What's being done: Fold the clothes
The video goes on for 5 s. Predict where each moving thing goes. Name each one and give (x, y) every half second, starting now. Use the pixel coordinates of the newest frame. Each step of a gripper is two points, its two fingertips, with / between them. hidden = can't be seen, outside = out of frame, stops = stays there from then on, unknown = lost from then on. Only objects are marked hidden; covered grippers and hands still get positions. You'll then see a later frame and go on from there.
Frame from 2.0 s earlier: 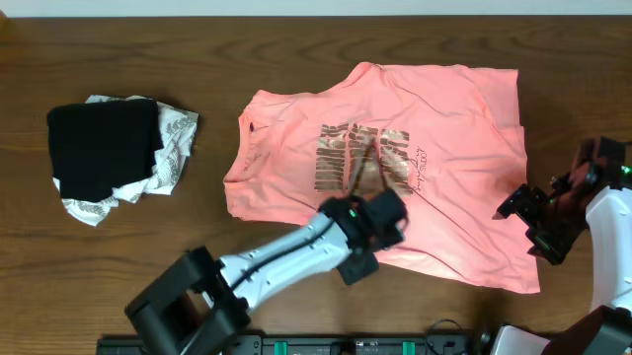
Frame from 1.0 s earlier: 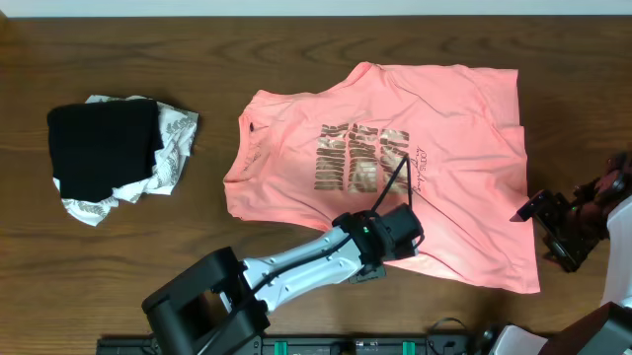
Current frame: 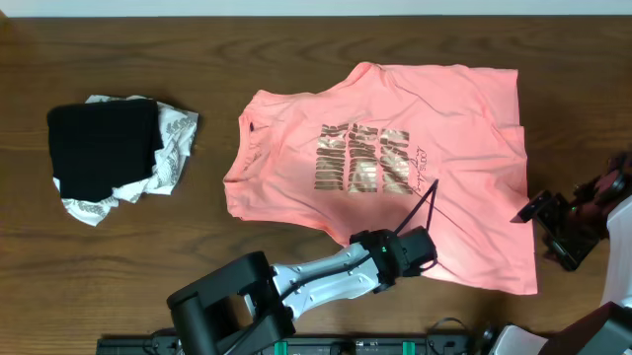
pink T-shirt: (395, 171) (395, 171) (395, 171) (395, 171) (395, 171) (395, 169) (392, 161) (391, 154) stops
robot's left gripper: (371, 261)/(371, 262) (368, 260)/(368, 261) (368, 260)/(368, 261) (370, 258)/(371, 260) (370, 259)/(370, 260) (367, 256)/(368, 257) (362, 228)/(362, 229) (361, 192)/(361, 193) (362, 181)/(362, 182) (353, 158)/(358, 168) (320, 142)/(338, 169)
robot's right gripper: (515, 220)/(542, 252) (513, 236)/(536, 262) (519, 250)/(539, 284) (515, 268)/(530, 299) (522, 287)/(522, 287) (508, 277)/(508, 277) (532, 234)/(532, 234) (546, 211)/(546, 211) (535, 174)/(535, 174) (533, 160)/(538, 170) (527, 142)/(537, 161)

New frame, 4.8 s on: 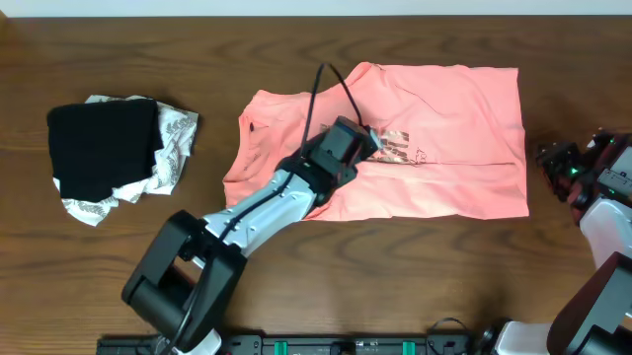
robot's left gripper: (329, 138)/(343, 161) (322, 147)/(348, 172) (301, 174)/(334, 196) (296, 172)/(331, 193) (312, 85)/(352, 102) (327, 65)/(364, 80) (329, 55)/(364, 66) (331, 55)/(365, 64) stops
robot's right gripper: (536, 143)/(544, 158) (506, 156)/(515, 172) (471, 159)/(485, 171) (469, 158)/(484, 172) (487, 92)/(509, 105) (492, 68)/(517, 84) (510, 43)/(538, 58) (512, 60)/(535, 73) (498, 62)/(518, 72) (502, 76)/(502, 76) (513, 66)/(513, 66)

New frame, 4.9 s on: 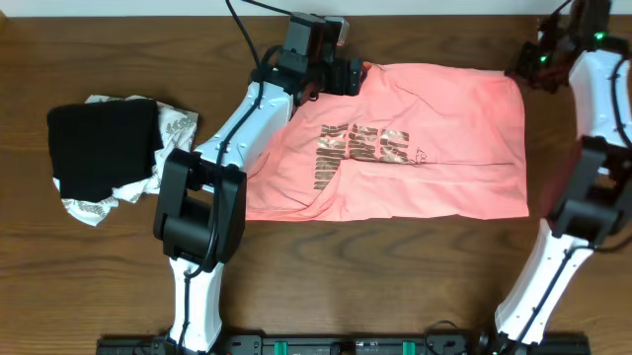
robot's left gripper: (333, 62)/(367, 70) (344, 68)/(376, 77) (351, 57)/(379, 68) (366, 76)/(391, 90) (364, 81)/(387, 98) (350, 59)/(375, 77) (351, 53)/(375, 74) (361, 63)/(375, 78) (371, 69)/(376, 75) (370, 86)/(371, 86) (361, 79)/(361, 79)
robot's right gripper: (509, 70)/(509, 70) (508, 70)/(508, 70) (495, 71)/(495, 71) (495, 72)/(495, 72) (497, 75)/(497, 75) (497, 75)/(497, 75) (497, 75)/(497, 75) (497, 75)/(497, 75) (497, 75)/(497, 75) (498, 78)/(498, 78) (494, 100)/(494, 100)

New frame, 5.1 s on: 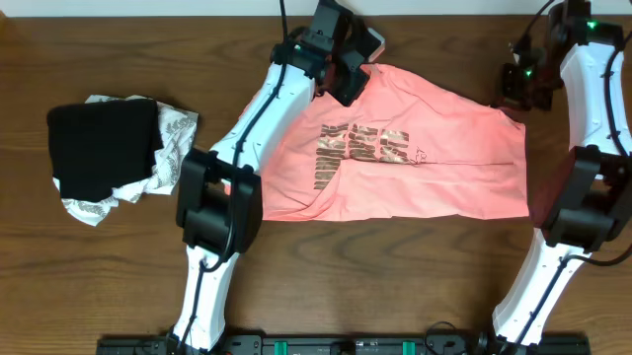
robot's left gripper: (360, 78)/(362, 80) (361, 60)/(379, 77) (364, 62)/(382, 80) (373, 70)/(373, 71) (370, 68)/(384, 79) (381, 74)/(381, 75) (362, 99)/(363, 100) (357, 75)/(369, 84) (367, 78)/(383, 92) (378, 82)/(381, 84) (369, 92)/(369, 93)
robot's right gripper: (494, 105)/(494, 105) (504, 124)/(504, 124) (501, 110)/(501, 110) stops

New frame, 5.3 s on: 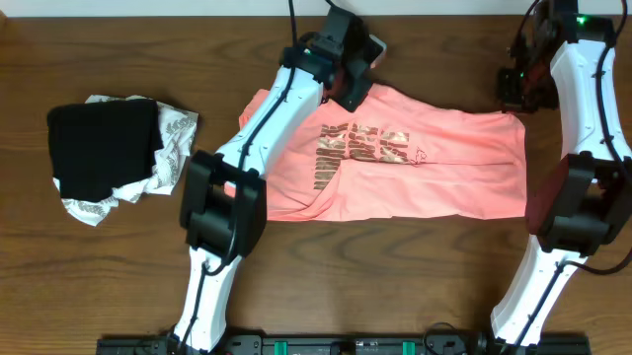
robot's left gripper: (359, 86)/(360, 87) (345, 116)/(347, 117) (343, 106)/(359, 120) (348, 106)/(365, 120) (357, 119)/(357, 120) (346, 120)/(368, 131) (352, 125)/(363, 129) (352, 129)/(367, 134) (352, 128)/(365, 133) (360, 129)/(361, 130) (355, 79)/(356, 80)
robot's right gripper: (505, 110)/(505, 110) (500, 127)/(500, 127) (498, 115)/(498, 115) (507, 113)/(507, 113) (508, 113)/(508, 113) (510, 113)/(510, 113) (510, 113)/(510, 113) (509, 115)/(509, 115) (509, 115)/(509, 115) (509, 115)/(509, 115) (517, 96)/(517, 96)

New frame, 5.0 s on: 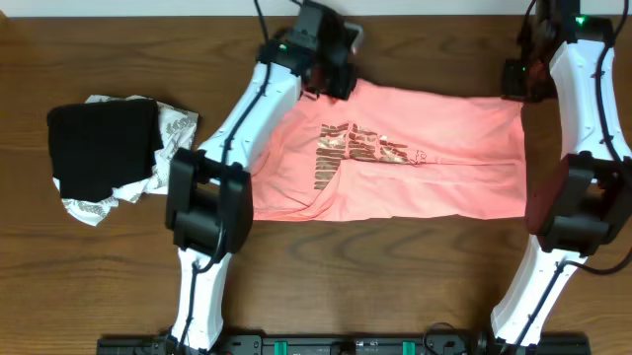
robot's left gripper: (355, 79)/(356, 80) (352, 64)/(353, 64) (350, 66)/(372, 76) (375, 87)/(393, 101) (382, 96)/(390, 104) (374, 91)/(389, 103) (371, 91)/(383, 101) (375, 95)/(377, 96) (375, 64)/(377, 65) (367, 80)/(369, 81) (365, 111)/(367, 113)
robot's right gripper: (517, 96)/(517, 96) (528, 72)/(528, 72) (526, 79)/(526, 79) (526, 81)/(526, 81) (525, 82)/(525, 82) (525, 84)/(525, 84) (525, 85)/(525, 85) (525, 86)/(525, 86) (523, 94)/(523, 94) (505, 98)/(505, 98) (505, 136)/(505, 136)

